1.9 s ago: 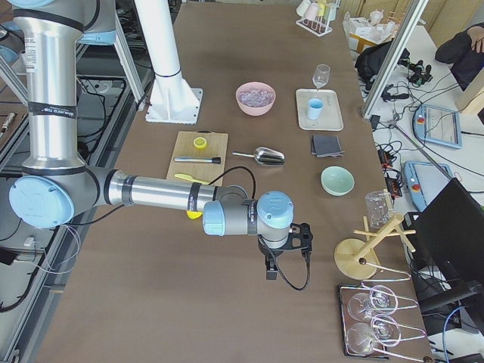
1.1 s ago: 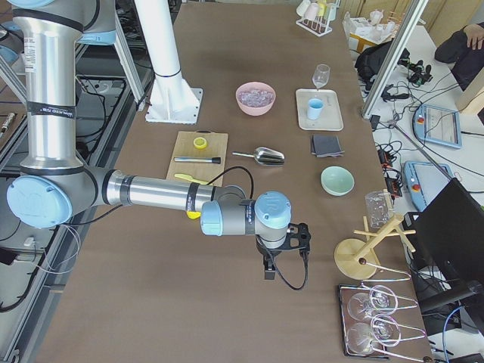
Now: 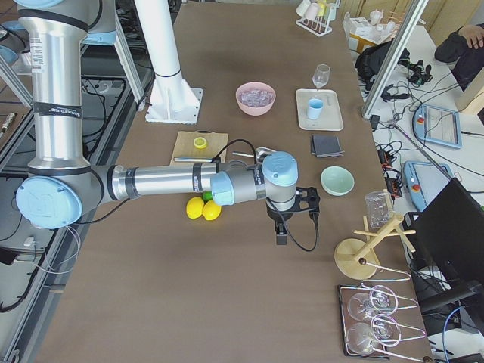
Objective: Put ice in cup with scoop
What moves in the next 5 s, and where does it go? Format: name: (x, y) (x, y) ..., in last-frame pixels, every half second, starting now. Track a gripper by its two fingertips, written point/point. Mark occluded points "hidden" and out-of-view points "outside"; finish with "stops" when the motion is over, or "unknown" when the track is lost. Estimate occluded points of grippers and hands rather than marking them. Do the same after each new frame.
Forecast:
robot's left gripper: outside/(258, 0) outside/(263, 1) (269, 4)/(266, 9) (270, 19)/(261, 22) (264, 34)/(253, 35) (262, 43)/(249, 44) (260, 50)/(246, 51) (255, 61)/(240, 62) (252, 70)/(237, 70) (262, 75)/(247, 77) (266, 79)/(251, 82)
robot's right gripper: (280, 214)/(281, 239) (272, 180)/(273, 202) (258, 147)/(256, 166) (246, 135)/(244, 151) (242, 145)/(240, 160) (239, 150)/(238, 164) (237, 150)/(237, 163) (238, 150)/(237, 162) (240, 149)/(239, 161) (240, 151)/(240, 160) (240, 154)/(240, 157)

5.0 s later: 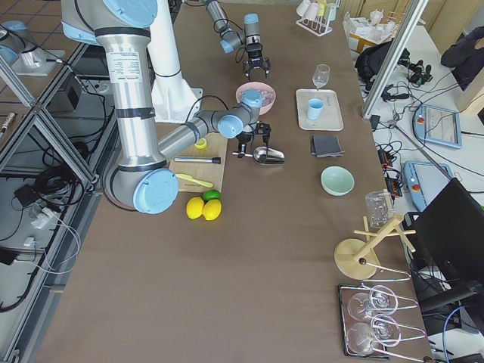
metal scoop: (264, 156) (272, 149) (277, 146) (282, 143) (266, 122) (252, 104) (250, 99) (248, 95) stops
robot's right gripper: (240, 154)/(240, 157) (246, 148)/(246, 151) (261, 151)/(263, 155) (262, 154)/(265, 157) (257, 140)/(261, 142) (237, 112)/(241, 114) (229, 93)/(233, 95) stops

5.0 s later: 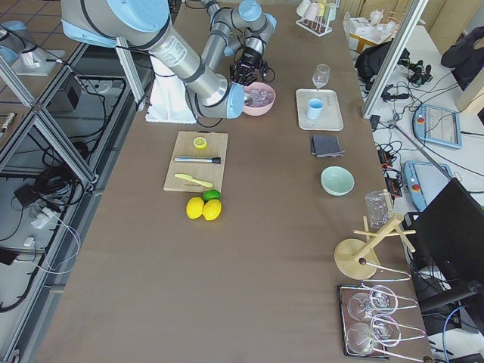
metal scoop: (244, 95) (246, 97) (249, 98) (252, 99) (255, 99) (255, 100) (254, 100) (253, 101) (251, 99) (249, 96) (247, 86)
robot's left gripper: (263, 82)/(247, 84) (263, 82)/(247, 84) (263, 82)/(248, 84) (264, 82)/(248, 84) (264, 83)/(249, 85) (265, 84)/(250, 86) (268, 82)/(253, 83) (269, 82)/(253, 83) (269, 81)/(253, 82) (270, 78)/(255, 79) (271, 77)/(255, 78)
robot's right gripper: (232, 91)/(236, 93) (233, 95)/(237, 96) (238, 98)/(242, 100) (240, 104)/(244, 105) (243, 110)/(246, 111) (244, 112)/(247, 113) (243, 112)/(247, 113) (243, 116)/(247, 116) (242, 115)/(246, 116) (239, 110)/(243, 111) (234, 103)/(238, 104)

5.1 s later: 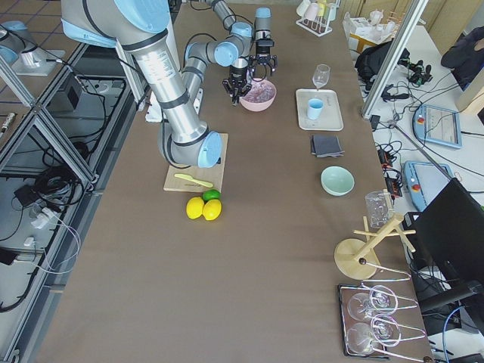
metal scoop: (246, 83) (253, 76) (269, 85) (277, 95) (281, 95) (284, 92) (287, 89) (292, 87) (298, 86) (299, 87) (299, 90)
robot's left gripper: (271, 77)/(255, 78) (268, 75)/(253, 75) (265, 71)/(250, 72) (264, 62)/(250, 63) (265, 53)/(251, 55) (264, 42)/(252, 45) (264, 26)/(255, 30) (262, 14)/(258, 20) (262, 12)/(259, 18) stops
robot's right gripper: (234, 101)/(237, 102) (238, 97)/(242, 98) (248, 105)/(252, 107) (253, 110)/(255, 113) (251, 107)/(252, 110) (255, 106)/(255, 109) (259, 97)/(259, 100) (263, 88)/(264, 90) (272, 87)/(272, 90) (277, 90)/(277, 93) (276, 91)/(277, 94)

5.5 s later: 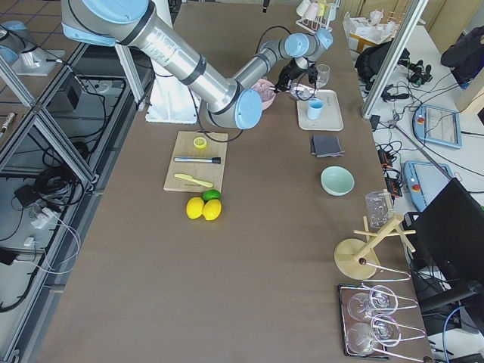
metal scoop: (299, 92) (299, 88) (299, 83) stops
robot's left gripper: (264, 6)/(262, 13) (264, 6)/(262, 12) (265, 1)/(263, 7) outside/(262, 3) stops
robot's right gripper: (274, 89)/(274, 92) (273, 84)/(273, 87) (276, 77)/(275, 80) (275, 70)/(275, 73) stops

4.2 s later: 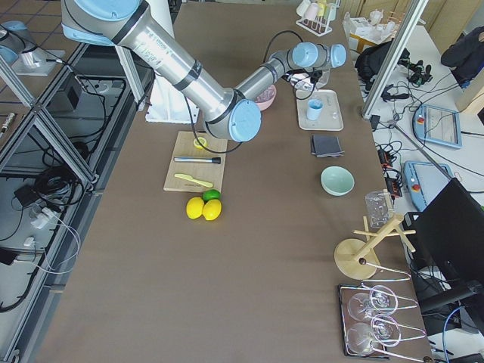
metal scoop: (302, 81) (302, 81) (302, 81) (302, 82) (302, 84) (302, 86) (301, 85) (301, 85) (291, 100) (280, 117) (266, 138)
robot's right gripper: (276, 68)/(275, 72) (276, 69)/(275, 73) (278, 68)/(276, 72) (278, 66)/(276, 70) (278, 67)/(276, 71) (278, 66)/(276, 71) (278, 66)/(276, 71) (274, 71)/(273, 76) (268, 89)/(267, 93) (251, 115)/(251, 119) (239, 138)/(240, 142)

